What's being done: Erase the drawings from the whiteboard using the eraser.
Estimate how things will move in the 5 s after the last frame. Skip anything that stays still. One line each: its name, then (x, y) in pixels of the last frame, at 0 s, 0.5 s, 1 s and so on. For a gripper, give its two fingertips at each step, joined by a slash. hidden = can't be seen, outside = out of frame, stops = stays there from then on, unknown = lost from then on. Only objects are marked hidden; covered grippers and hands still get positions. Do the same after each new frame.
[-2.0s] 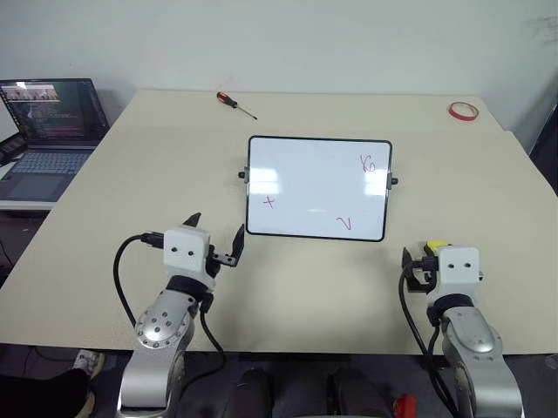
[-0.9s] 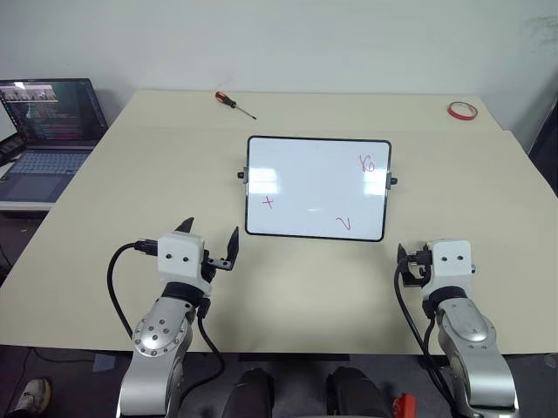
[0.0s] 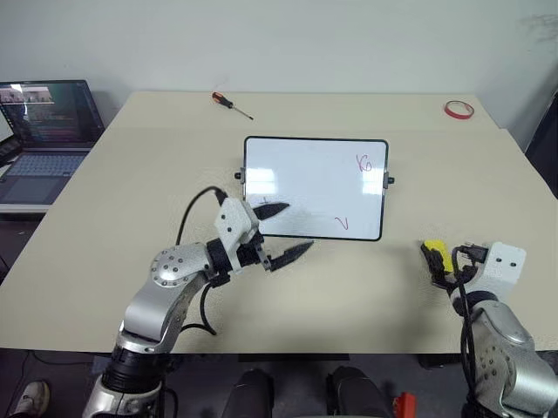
yellow eraser: (438, 255) (436, 254) (435, 253) (435, 253) (434, 252) (433, 241) (412, 214) (400, 182) (398, 178) (402, 200) (416, 201)
black-framed whiteboard: (315, 188) (313, 188) (312, 188) (312, 188) (312, 188) (312, 188) (312, 188) (310, 174) (308, 173) (310, 187) (311, 187)
left gripper: (289, 205)/(314, 241) (308, 236)/(318, 278) (310, 239)/(319, 282) (310, 239)/(320, 282) (310, 236)/(320, 278) (312, 232)/(323, 275) (290, 204)/(312, 238) (294, 186)/(319, 218) (296, 184)/(321, 216) (293, 185)/(318, 216) (295, 190)/(319, 222)
right gripper: (421, 245)/(466, 243) (420, 243)/(462, 239) (417, 244)/(459, 239) (416, 243)/(457, 239) (418, 240)/(445, 239) (416, 231)/(440, 229) (395, 207)/(420, 205) (385, 178)/(409, 176) (383, 175)/(406, 172) (386, 196)/(410, 193) (399, 195)/(424, 193)

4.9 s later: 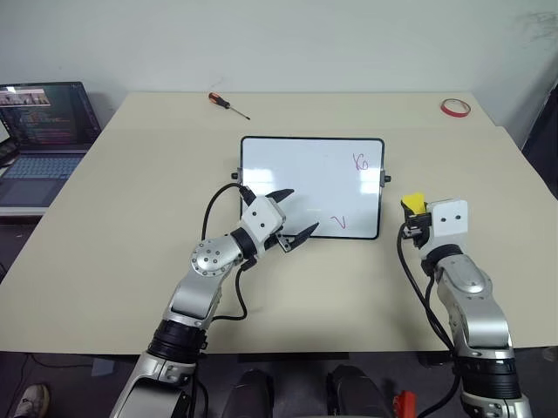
yellow eraser: (418, 207) (406, 177) (387, 163) (372, 161) (362, 160) (365, 168) (373, 181) (365, 159) (367, 164) (369, 170) (368, 161)
right gripper: (401, 201)/(426, 199) (389, 171)/(414, 169) (370, 160)/(394, 156) (356, 158)/(379, 154) (346, 157)/(369, 152) (349, 167)/(371, 161) (358, 179)/(380, 173) (348, 156)/(372, 151) (351, 163)/(374, 156) (353, 169)/(376, 162) (353, 161)/(375, 153)

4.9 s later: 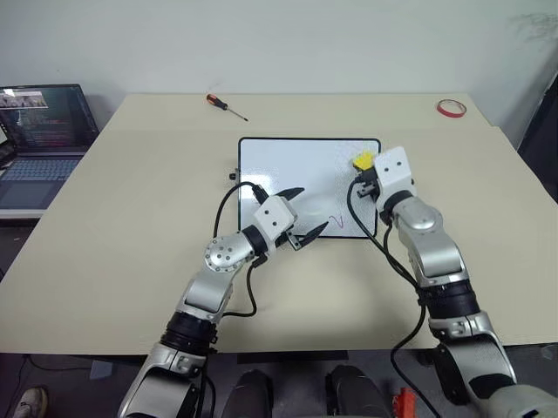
yellow eraser: (368, 165) (366, 148) (368, 165) (370, 183) (348, 198) (339, 212) (355, 227) (368, 233) (369, 230) (360, 220) (319, 195)
black-framed whiteboard: (309, 187) (310, 185) (312, 187) (314, 188) (315, 188) (315, 188) (319, 189) (320, 189) (318, 188) stops
left gripper: (305, 188)/(329, 221) (304, 187)/(329, 220) (295, 200)/(320, 230) (285, 213)/(312, 241) (287, 215)/(314, 243) (291, 221)/(316, 250) (292, 225)/(316, 255) (293, 224)/(317, 254) (293, 223)/(317, 253) (282, 220)/(309, 247) (244, 216)/(278, 233)
right gripper: (353, 165)/(375, 157) (350, 148)/(373, 139) (353, 165)/(374, 156) (355, 183)/(375, 173) (335, 199)/(352, 187) (328, 214)/(341, 201) (345, 230)/(357, 216) (357, 236)/(370, 222) (356, 232)/(371, 219) (346, 222)/(362, 209) (306, 198)/(321, 184)

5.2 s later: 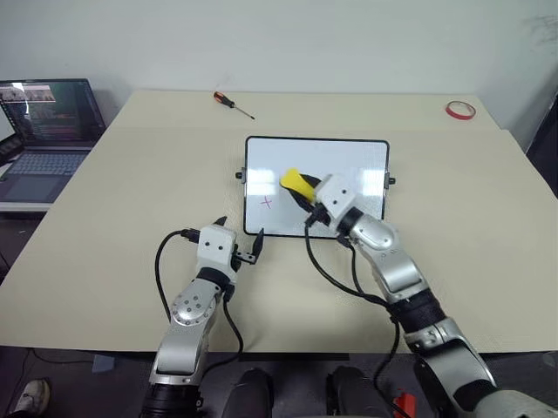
yellow eraser: (298, 185) (276, 188) (275, 194) (274, 196) (266, 212) (268, 185) (278, 185) (363, 191) (450, 224) (436, 235) (435, 238)
left gripper: (227, 216)/(263, 227) (235, 211)/(270, 224) (236, 212)/(271, 225) (238, 213)/(273, 226) (239, 219)/(275, 234) (239, 219)/(276, 233) (242, 219)/(279, 232) (290, 200)/(318, 229) (356, 225)/(361, 268) (356, 229)/(357, 271) (354, 228)/(354, 270)
right gripper: (286, 188)/(301, 173) (266, 192)/(279, 178) (265, 198)/(277, 184) (265, 201)/(276, 187) (260, 219)/(268, 203) (261, 192)/(270, 176) (269, 189)/(281, 175) (349, 194)/(366, 182) (435, 219)/(457, 215) (419, 230)/(443, 226) (417, 231)/(442, 227)

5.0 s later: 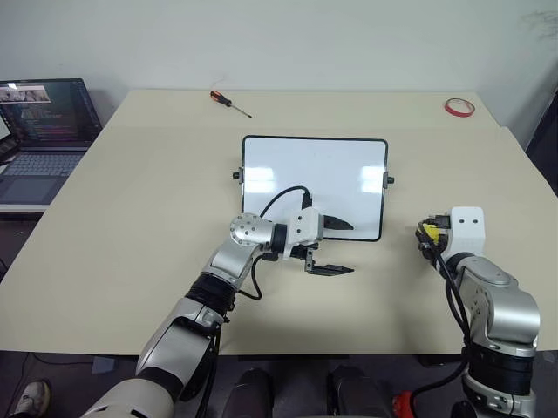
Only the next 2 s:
left gripper: (354, 228)/(354, 270) (353, 227)/(354, 269) (325, 225)/(333, 261) (256, 222)/(282, 242) (201, 223)/(242, 229)
right gripper: (417, 231)/(442, 227) (417, 234)/(454, 230) (419, 232)/(464, 230) (423, 232)/(474, 232) (425, 232)/(483, 239)

